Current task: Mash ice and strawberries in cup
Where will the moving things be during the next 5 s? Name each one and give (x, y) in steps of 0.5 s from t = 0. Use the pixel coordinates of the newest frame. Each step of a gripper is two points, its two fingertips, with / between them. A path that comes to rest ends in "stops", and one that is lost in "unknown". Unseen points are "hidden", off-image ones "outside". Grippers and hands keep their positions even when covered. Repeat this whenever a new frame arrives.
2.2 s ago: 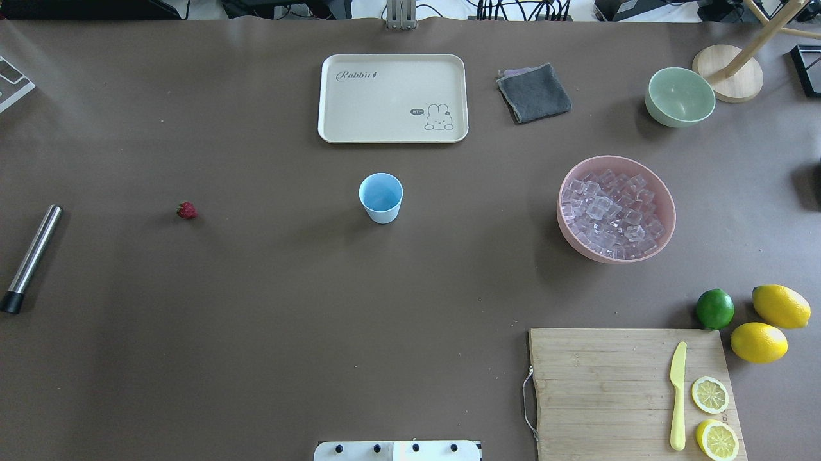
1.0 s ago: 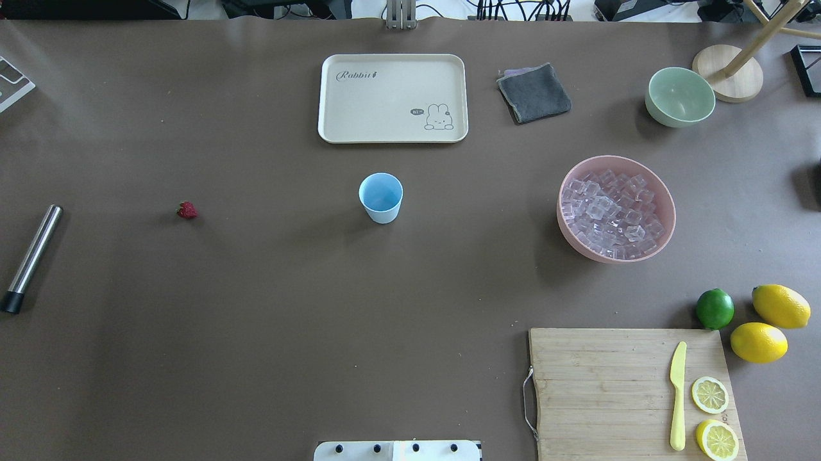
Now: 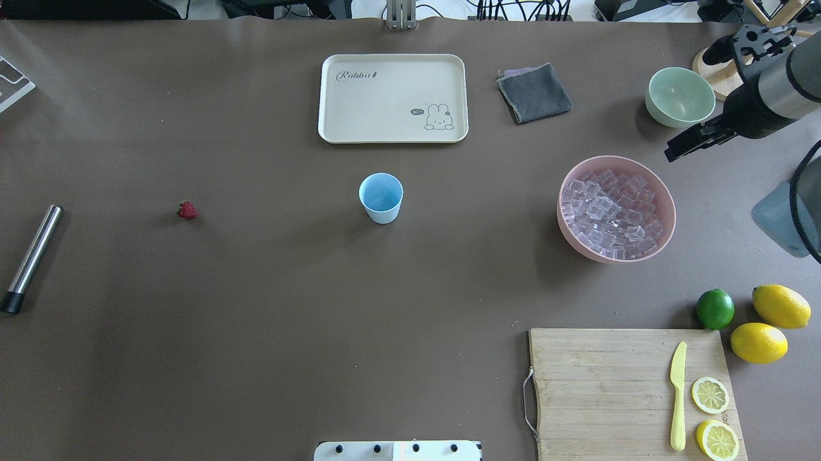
clear ice cube A: (589, 218) (589, 218) (589, 218) (589, 218) (589, 218) (589, 218) (591, 211) (595, 202) (576, 188) (505, 179) (427, 177)
robot's right gripper: (668, 157)/(715, 140) (614, 185)/(659, 168) (602, 207)/(639, 187) (595, 213)/(629, 192) (586, 213)/(619, 193) (590, 215)/(618, 197) (593, 214)/(616, 199) (597, 203)/(616, 191) (579, 184)/(600, 175) (495, 178)/(518, 174) (416, 172)/(440, 171)

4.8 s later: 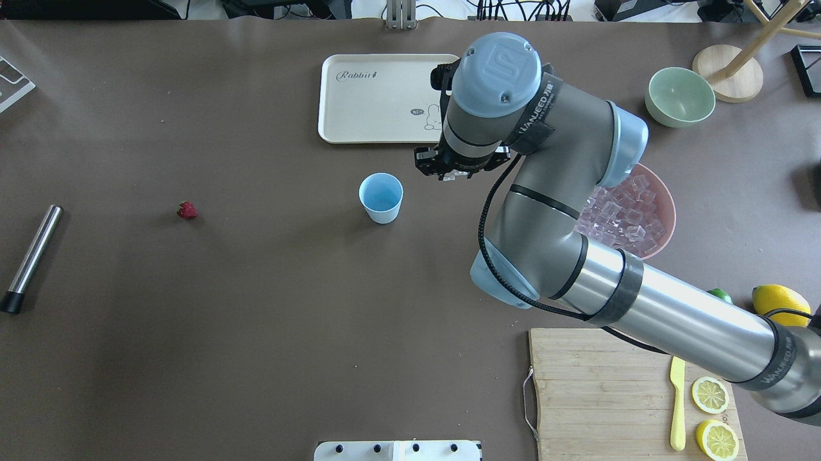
clear ice cube A: (448, 175) (394, 179) hidden hidden hidden hidden hidden (378, 209) stops
robot's right gripper: (441, 174)/(465, 172) (395, 175)/(418, 176) (377, 177)/(400, 179) (377, 184)/(400, 186) (377, 185)/(401, 188) (364, 182)/(412, 188) (430, 193)/(478, 193) (559, 198)/(606, 190) (619, 214)/(663, 193) (623, 222)/(663, 197) (622, 226)/(653, 203)

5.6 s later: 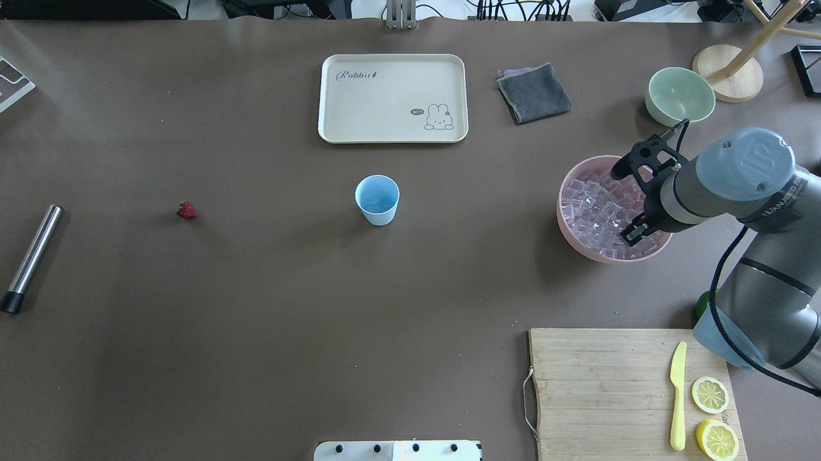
clear ice cube B: (630, 241) (628, 241) (625, 239) (592, 207) (493, 180) (407, 191) hidden hidden hidden (376, 204) (376, 204)
robot's left gripper: outside outside outside outside outside outside outside outside outside outside (12, 179)/(57, 182)
robot's right gripper: (626, 234)/(649, 217) (626, 237)/(643, 225) (628, 233)/(637, 226) (591, 199)/(601, 194) (483, 177)/(495, 175) (392, 185)/(405, 184) (375, 195)/(387, 194) (372, 192)/(383, 191) (358, 198)/(389, 197) (383, 192)/(432, 190) (481, 174)/(528, 168)

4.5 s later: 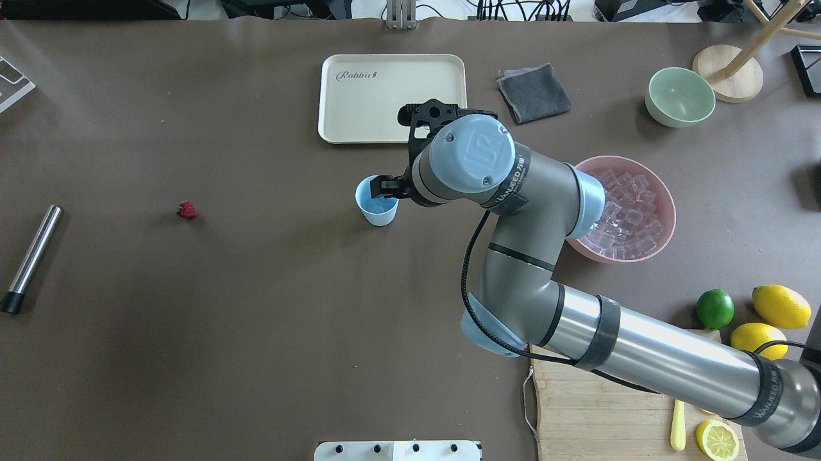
robot's left gripper: outside (19, 180)/(63, 184) (121, 201)/(163, 207) (178, 199)/(219, 204) (178, 198)/(219, 203) (175, 198)/(216, 203) (181, 200)/(213, 204) (190, 200)/(200, 201) (182, 196)/(200, 199) (171, 200)/(204, 204) (181, 211)/(210, 215)
robot's right gripper: (387, 192)/(436, 189) (488, 173)/(536, 166) (614, 163)/(659, 148) (726, 172)/(767, 150) outside outside outside outside outside outside outside

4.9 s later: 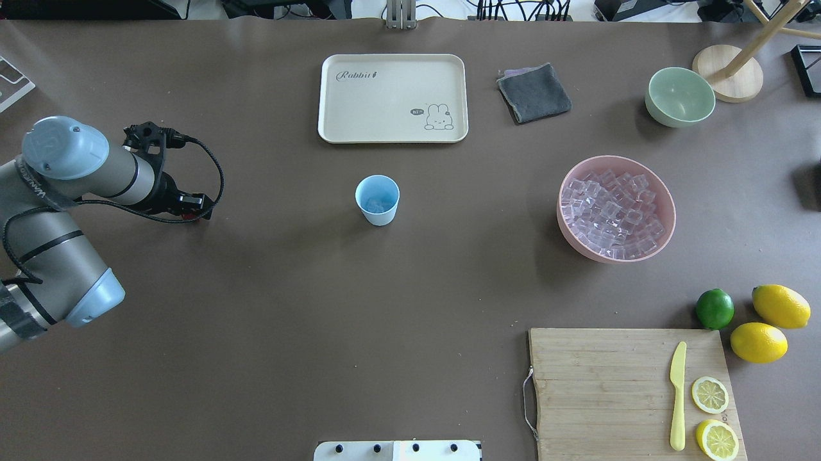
red strawberry: (191, 213) (203, 200) (226, 183) (314, 182) (366, 187) (374, 193) (382, 199) stops
robot's left gripper: (181, 210)/(211, 213) (187, 214)/(202, 216) (223, 189)/(241, 190) (313, 184)/(332, 183) (360, 187)/(378, 187) (364, 192)/(390, 191) (299, 189)/(337, 185) (105, 183)/(145, 182) outside/(32, 209) (1, 207)/(41, 211) (30, 214)/(67, 218)

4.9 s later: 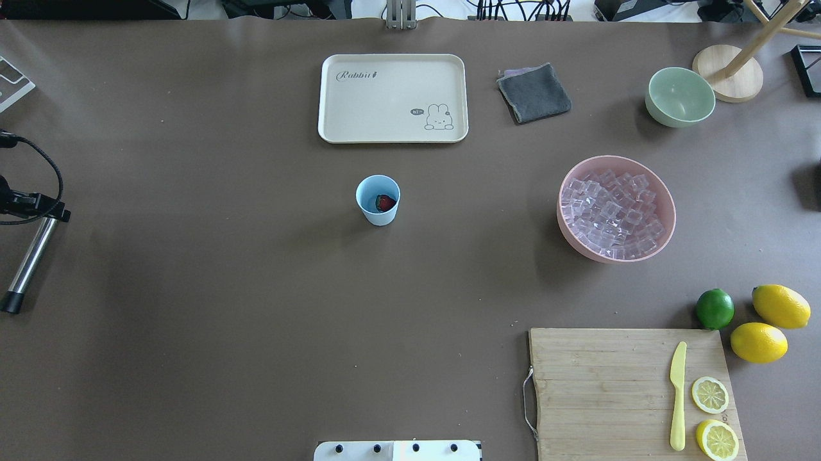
steel muddler with black tip: (32, 259) (32, 259) (34, 258) (41, 252) (61, 207) (83, 83) (159, 27) (285, 35) (331, 70) (371, 117) (388, 133)
robot's left gripper: (28, 212)/(65, 216) (36, 230)/(71, 235) (39, 242)/(62, 246) (49, 237)/(62, 240) (74, 195)/(86, 198) (85, 64)/(100, 68) outside outside (352, 49)/(370, 51) (378, 112)/(395, 113) (380, 106)/(398, 108)

